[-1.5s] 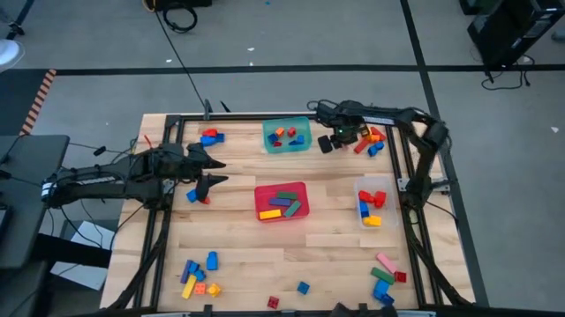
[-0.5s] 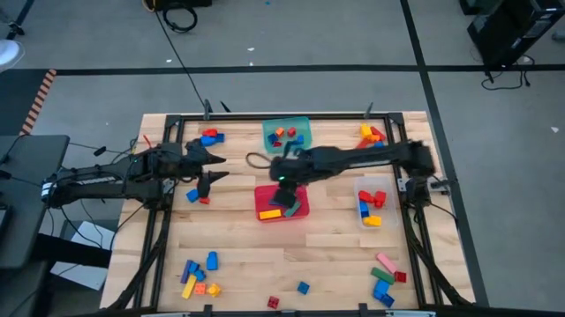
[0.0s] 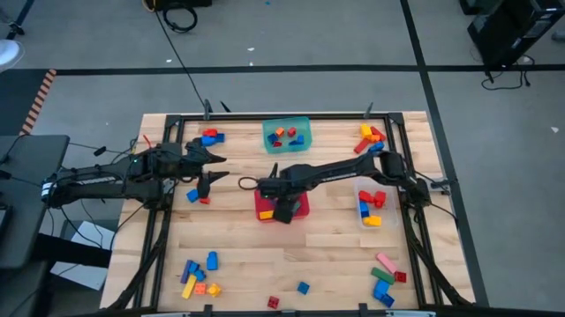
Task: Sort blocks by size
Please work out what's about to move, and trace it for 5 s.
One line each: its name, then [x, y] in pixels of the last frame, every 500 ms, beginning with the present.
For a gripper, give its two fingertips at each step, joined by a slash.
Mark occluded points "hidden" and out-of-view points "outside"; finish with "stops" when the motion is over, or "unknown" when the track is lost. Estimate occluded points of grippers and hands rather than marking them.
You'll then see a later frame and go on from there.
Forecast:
robot's right gripper: [285, 204]/[286, 198] [283, 200]/[288, 190] [310, 153]/[318, 146] [355, 155]/[365, 155] [367, 158]/[382, 157] [365, 154]/[379, 154] [366, 152]/[371, 152] [363, 144]/[368, 144] [322, 106]/[326, 104] [286, 133]/[289, 131] [283, 141]/[291, 136]

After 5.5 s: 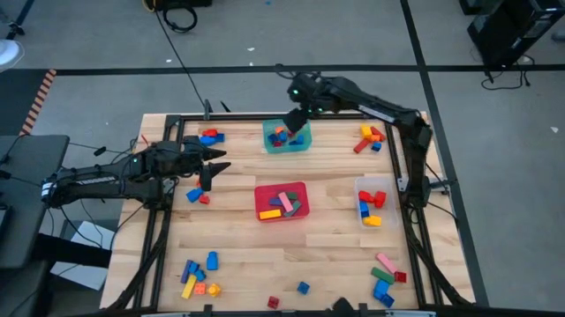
robot's left gripper: [227, 153]/[231, 164] [228, 152]/[232, 161] [227, 137]/[235, 143] [219, 142]/[226, 149] [204, 149]/[213, 159] [208, 148]/[217, 158] [211, 132]/[217, 145] [203, 133]/[209, 145] [205, 138]/[211, 149] [206, 142]/[213, 152] [204, 151]/[210, 158]
robot's right gripper: [297, 119]/[306, 113] [320, 152]/[329, 147] [337, 181]/[345, 178] [345, 180]/[353, 175] [355, 173]/[361, 167] [355, 170]/[362, 164] [351, 159]/[358, 155] [348, 151]/[355, 148] [341, 153]/[349, 149] stops

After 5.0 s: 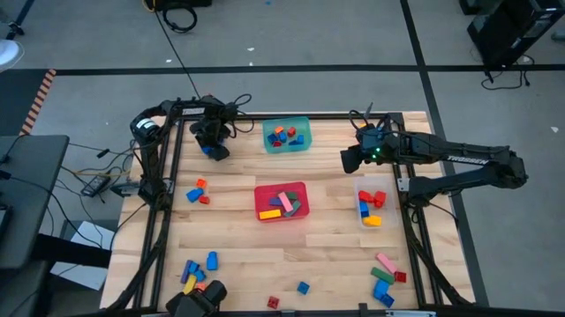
large blue block: [209, 148] [219, 137] [239, 134] [278, 142] [284, 142] [284, 141] [284, 141] [296, 140] [313, 139] hidden [374, 208]
robot's left gripper: [204, 151]/[210, 158] [207, 148]/[211, 152] [236, 141]/[241, 145] [284, 145]/[286, 151] [288, 149]/[290, 156] [289, 149]/[290, 156] [290, 148]/[292, 155] [290, 144]/[292, 155] [289, 144]/[292, 154] [283, 149]/[286, 160] [271, 167]/[273, 180]
robot's right gripper: [341, 153]/[348, 149] [340, 155]/[347, 150] [338, 154]/[344, 148] [318, 138]/[320, 131] [293, 146]/[294, 133] [278, 152]/[277, 142] [279, 151]/[278, 144] [283, 148]/[282, 141] [333, 150]/[337, 145] [370, 190]/[377, 188] [366, 203]/[376, 202]

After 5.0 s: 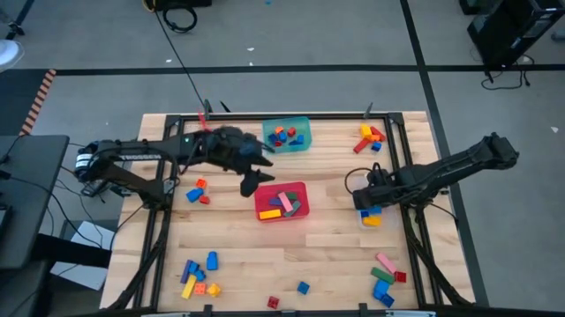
small blue cube: [303, 288] [303, 288] [303, 288] [303, 288] [303, 288] [303, 288] hidden hidden hidden [283, 170] hidden
robot's left gripper: [272, 166]/[274, 179] [248, 174]/[251, 189] [245, 182]/[247, 197] [245, 182]/[247, 197] [248, 191]/[251, 206] [249, 198]/[251, 213] [248, 200]/[250, 215] [252, 199]/[254, 214] [236, 186]/[235, 203] [217, 178]/[217, 192] [215, 177]/[215, 192]
robot's right gripper: [366, 203]/[376, 202] [357, 197]/[365, 197] [317, 215]/[321, 209] [314, 251]/[314, 240] [322, 283]/[310, 266] [311, 296]/[299, 282] [311, 296]/[301, 286] [304, 271]/[301, 263] [287, 211]/[290, 203] [278, 154]/[284, 150] [281, 135]/[287, 133]

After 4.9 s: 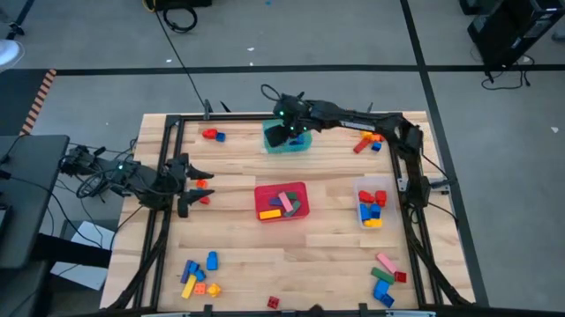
red long block: [362, 145] [362, 145] [362, 145] [362, 145] [362, 145] hidden hidden hidden hidden [299, 167] [276, 180]
robot's right gripper: [277, 136]/[283, 133] [282, 134]/[292, 131] [315, 114]/[326, 110] [351, 122]/[365, 122] [356, 146]/[366, 151] [353, 148]/[362, 152] [354, 147]/[363, 150] [351, 152]/[357, 153] [333, 164]/[339, 163] [299, 175]/[302, 170] [280, 195]/[281, 189]

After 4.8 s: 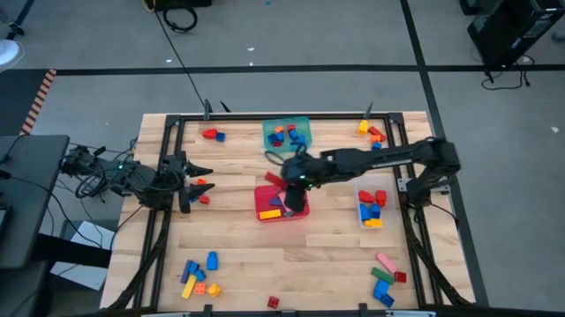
red long block: [276, 180] hidden hidden hidden [270, 208] stops
robot's left gripper: [214, 172]/[216, 185] [214, 172]/[216, 185] [214, 172]/[216, 185] [214, 172]/[216, 185] [215, 173]/[217, 186] [226, 180]/[232, 192] [218, 206]/[231, 210] [204, 245]/[219, 247] [206, 259]/[221, 261] [207, 266]/[221, 268] [212, 266]/[220, 267]
robot's right gripper: [283, 189]/[285, 183] [279, 205]/[280, 199] [281, 210]/[283, 203] [282, 208]/[284, 200] [297, 185]/[300, 178] [331, 190]/[333, 184] [344, 195]/[346, 189] [347, 198]/[348, 192] stops

